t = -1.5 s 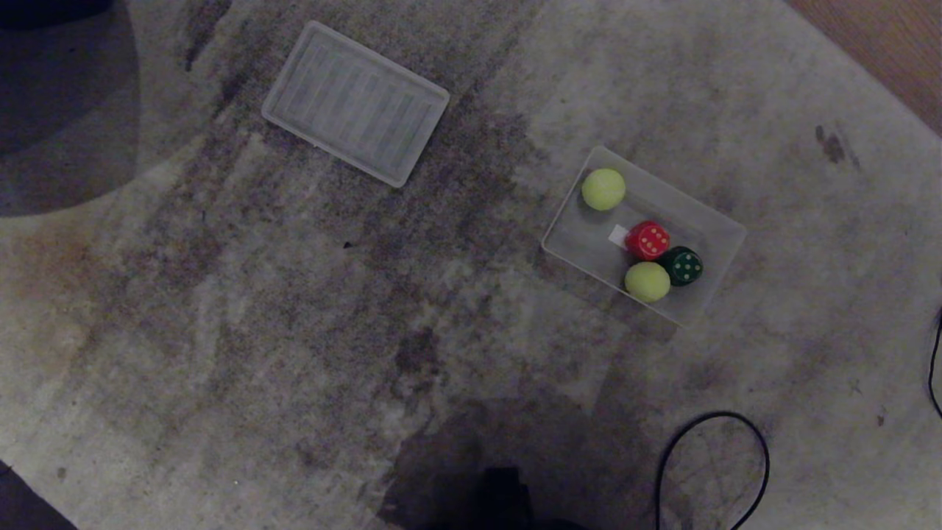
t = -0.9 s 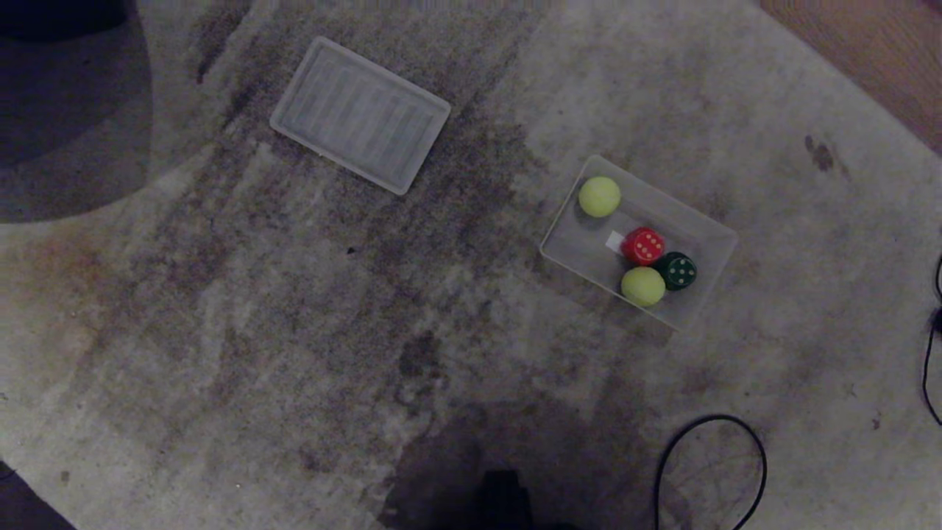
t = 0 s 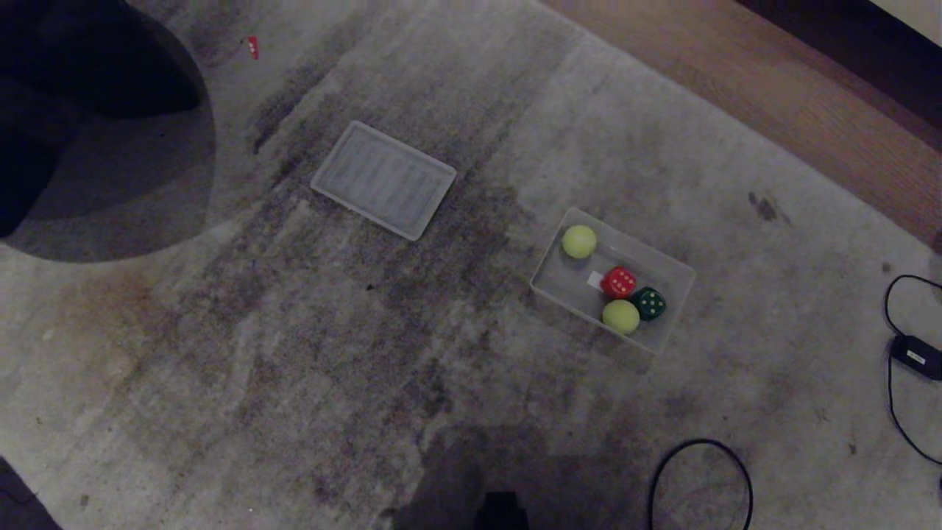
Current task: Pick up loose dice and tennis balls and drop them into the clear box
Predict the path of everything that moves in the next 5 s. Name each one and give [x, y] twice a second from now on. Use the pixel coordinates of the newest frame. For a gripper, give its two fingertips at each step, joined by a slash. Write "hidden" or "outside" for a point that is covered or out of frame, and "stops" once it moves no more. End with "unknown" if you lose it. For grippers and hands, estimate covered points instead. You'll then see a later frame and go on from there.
pale pink die: hidden hidden hidden [138, 94] [177, 132] [207, 167] [231, 197] [249, 225] [268, 233] [361, 217] [433, 211]

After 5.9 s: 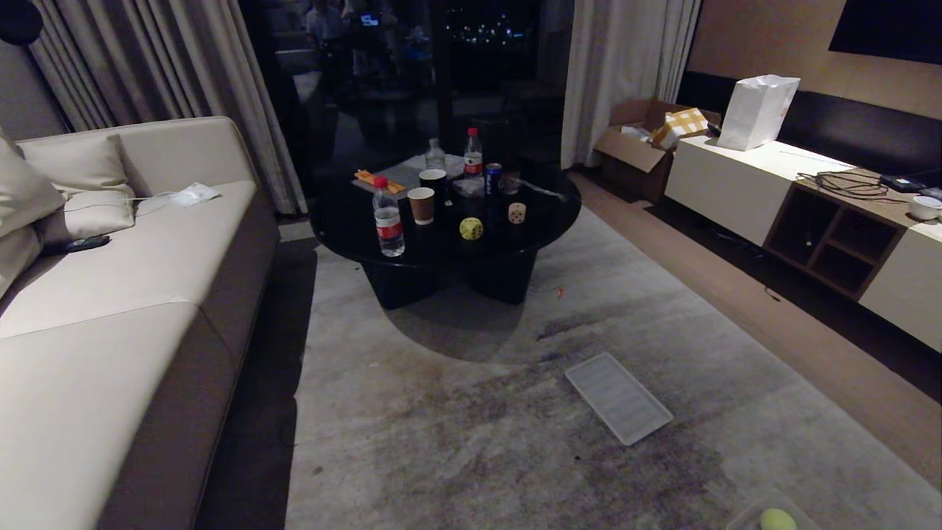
pale pink die: [517, 213] [522, 228] [527, 247] [533, 267] [541, 294] [549, 322] [557, 349] [562, 360] [567, 365] [574, 355] [583, 347]

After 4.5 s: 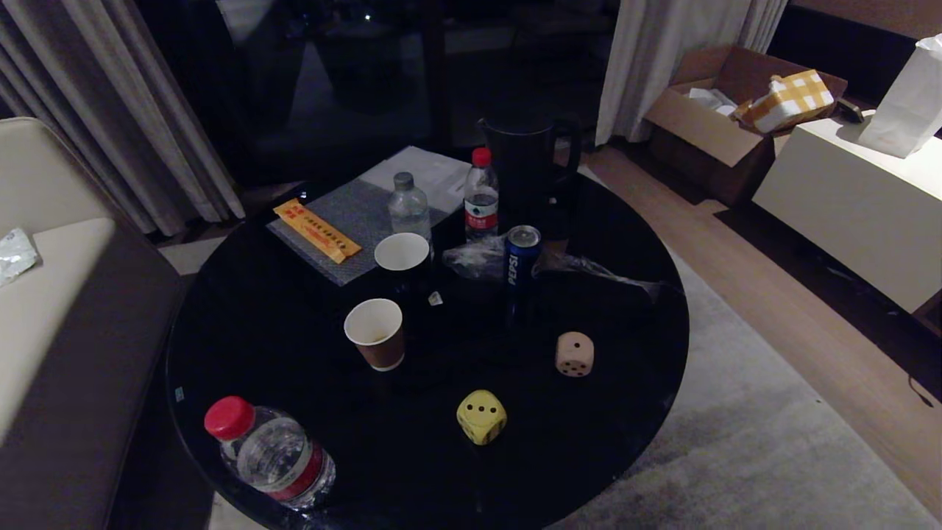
pale pink die: [574, 355] [584, 347] [590, 343] [611, 348] [657, 359] [700, 370] [706, 371] stops
right gripper: outside outside outside outside outside outside outside outside [792, 389]/[808, 384] [749, 383]/[785, 364] [720, 389]/[764, 359]

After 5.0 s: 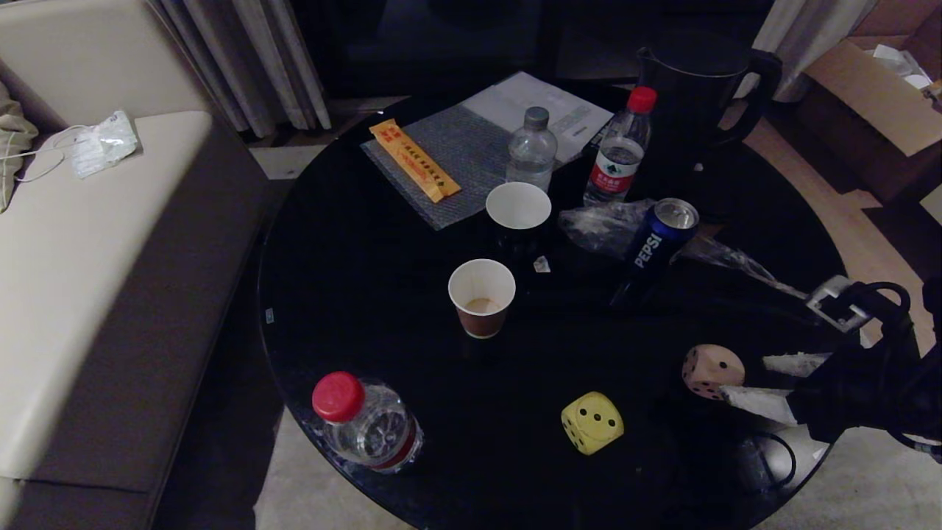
pale pink die: [712, 372] [710, 371] [709, 371] [708, 371] [709, 370] [713, 367] [721, 363] [730, 360] [737, 359] [847, 421] hidden
right gripper: [720, 389]/[764, 359] [707, 401]/[739, 356] [697, 392]/[732, 354] [688, 381]/[727, 352] [683, 370]/[730, 345] [681, 366]/[734, 341] [687, 364]/[737, 342] [695, 364]/[742, 343] [700, 365]/[749, 341] [800, 417]/[864, 401] outside

